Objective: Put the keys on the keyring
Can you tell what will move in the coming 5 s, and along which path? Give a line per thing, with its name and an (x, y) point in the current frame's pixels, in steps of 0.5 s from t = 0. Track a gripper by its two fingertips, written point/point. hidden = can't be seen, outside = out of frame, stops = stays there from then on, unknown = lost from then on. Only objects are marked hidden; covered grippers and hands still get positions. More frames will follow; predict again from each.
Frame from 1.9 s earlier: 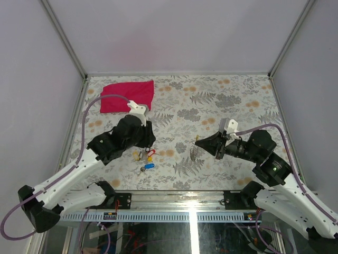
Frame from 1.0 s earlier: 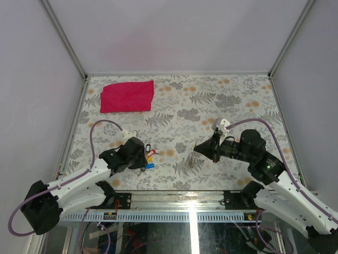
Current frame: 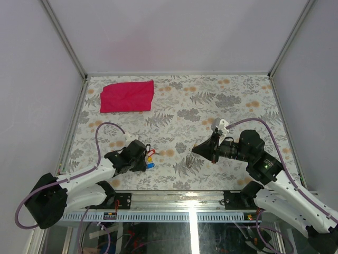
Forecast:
large keyring with yellow clasp: (191, 156) (190, 155) (191, 153) (194, 152) (200, 152) (200, 152) (199, 152) (199, 153) (199, 153) (190, 162) (185, 158)
key with blue tag: (147, 167) (150, 164) (162, 152) (168, 158) (169, 173) (169, 173) (169, 173) (170, 170) (175, 154) (177, 147) (175, 146)
robot's left gripper: (144, 166)/(146, 166) (146, 163)/(147, 163) (162, 147)/(162, 147) (165, 160)/(165, 161) (166, 167)/(169, 169) (164, 168)/(168, 171) (166, 170)/(167, 171) (167, 169)/(167, 169) (172, 154)/(172, 154) (175, 144)/(175, 144) (174, 143)/(174, 143)
robot's right gripper: (192, 150)/(192, 150) (192, 149)/(192, 149) (193, 147)/(193, 147) (197, 145)/(197, 145) (202, 145)/(202, 145) (201, 145)/(201, 145) (200, 146)/(200, 146) (200, 147)/(200, 147) (200, 147)/(200, 147) (193, 154)/(193, 154) (188, 151)/(188, 151)

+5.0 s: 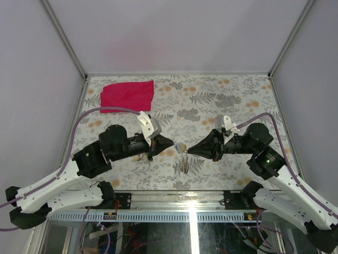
large keyring with yellow clasp: (184, 158) (181, 153) (182, 153) (183, 154) (182, 151) (181, 149) (182, 150) (183, 151) (185, 148) (185, 145) (185, 141)
key with blue tag: (175, 146) (178, 148) (179, 149) (180, 150) (180, 149) (180, 149) (180, 149) (180, 149) (181, 147) (182, 145) (183, 144)
robot's left gripper: (174, 143)/(174, 144) (177, 144)/(177, 145) (178, 146)/(179, 146) (179, 147)/(179, 147) (179, 147)/(179, 148) (180, 148)/(180, 148) (180, 147)/(180, 148) (179, 146)/(179, 146) (180, 144)/(180, 144) (182, 143)/(182, 144) (184, 146)/(184, 146)
robot's right gripper: (188, 151)/(188, 151) (183, 148)/(183, 148) (183, 146)/(183, 146) (183, 144)/(183, 144) (183, 143)/(183, 143) (183, 141)/(183, 141) (184, 140)/(184, 140) (185, 140)/(185, 140) (187, 138)/(187, 138) (188, 134)/(188, 134) (188, 128)/(188, 128)

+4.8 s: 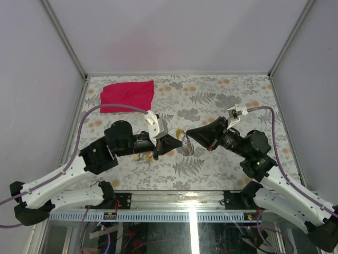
large keyring with yellow clasp: (185, 142) (186, 138) (183, 149) (183, 153) (185, 153) (185, 153) (187, 148) (188, 145) (187, 145) (188, 147) (187, 149)
key with blue tag: (183, 144) (185, 146) (184, 150) (184, 152) (184, 152) (184, 150) (186, 146) (188, 144) (189, 146) stops
robot's left gripper: (183, 144)/(183, 144) (184, 147)/(184, 148) (175, 144)/(176, 148) (178, 149)/(179, 156) (182, 149)/(182, 154) (182, 149)/(183, 149) (184, 146)/(184, 146) (184, 141)/(184, 144) (182, 138)/(183, 144) (185, 138)/(187, 144) (189, 141)/(189, 141)
robot's right gripper: (187, 131)/(187, 131) (189, 127)/(189, 127) (187, 140)/(187, 140) (187, 145)/(187, 145) (186, 144)/(186, 144) (187, 144)/(187, 144) (188, 139)/(188, 139) (190, 134)/(190, 134) (189, 137)/(189, 137) stops

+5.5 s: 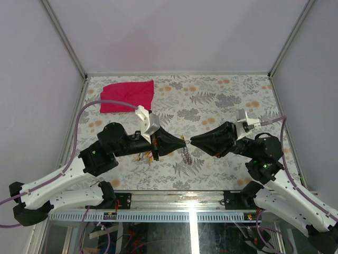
large keyring with yellow clasp: (185, 150) (184, 150) (181, 157) (182, 156) (181, 157) (181, 158) (184, 158) (185, 158) (186, 158) stops
key with blue tag: (186, 148) (184, 148) hidden hidden hidden hidden (181, 155) (182, 156) (184, 156) (185, 155) (186, 154)
robot's left gripper: (186, 143)/(186, 143) (184, 143)/(184, 143) (182, 152)/(182, 152) (182, 153)/(182, 154) (182, 153)/(182, 154) (182, 152)/(182, 153) (178, 147)/(179, 153) (182, 152)/(182, 158) (183, 153)/(184, 158) (184, 154)/(184, 155) (184, 152)/(184, 153)
robot's right gripper: (191, 141)/(191, 138) (195, 147)/(196, 139) (191, 154)/(191, 148) (185, 153)/(185, 148) (183, 152)/(183, 149) (183, 151)/(183, 151) (185, 150)/(185, 150) (187, 151)/(187, 151) (187, 151)/(187, 151) stops

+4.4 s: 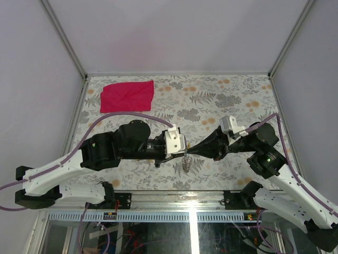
large keyring with yellow clasp: (187, 158) (187, 156) (187, 154) (186, 151) (187, 151) (188, 151) (188, 152) (187, 153) (184, 156) (179, 160) (177, 159)
key with blue tag: (185, 156) (186, 154) (186, 151) (186, 148) (187, 149) (187, 151) (188, 152) (188, 153) (184, 156) hidden hidden
robot's left gripper: (184, 154)/(185, 155) (184, 153)/(184, 153) (185, 150)/(185, 151) (182, 144)/(183, 150) (182, 140)/(185, 147) (188, 144)/(188, 146) (189, 146)/(189, 149) (189, 148)/(189, 149) (185, 150)/(185, 150) (178, 154)/(178, 154) (173, 154)/(173, 155)
robot's right gripper: (188, 150)/(188, 150) (189, 149)/(189, 149) (189, 144)/(189, 144) (190, 142)/(190, 142) (190, 142)/(190, 142) (190, 144)/(190, 144) (190, 144)/(190, 144) (190, 145)/(190, 144) (193, 146)/(195, 135) (192, 154)/(193, 146) (185, 156)/(185, 149)

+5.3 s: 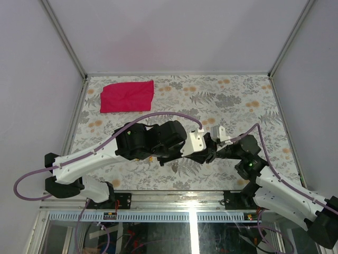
robot's left gripper: (173, 154)/(173, 155) (173, 154)/(173, 155) (173, 154)/(173, 155) (173, 154)/(173, 155) (173, 151)/(174, 155) (171, 152)/(172, 158) (177, 154)/(178, 159) (178, 156)/(178, 160) (178, 158)/(179, 158) stops
robot's right gripper: (182, 155)/(182, 148) (178, 154)/(178, 149) (175, 155)/(175, 151) (174, 154)/(174, 153) (177, 154)/(177, 154) (180, 154)/(180, 154) (180, 155)/(180, 155) (181, 155)/(181, 155) (181, 155)/(181, 155) stops

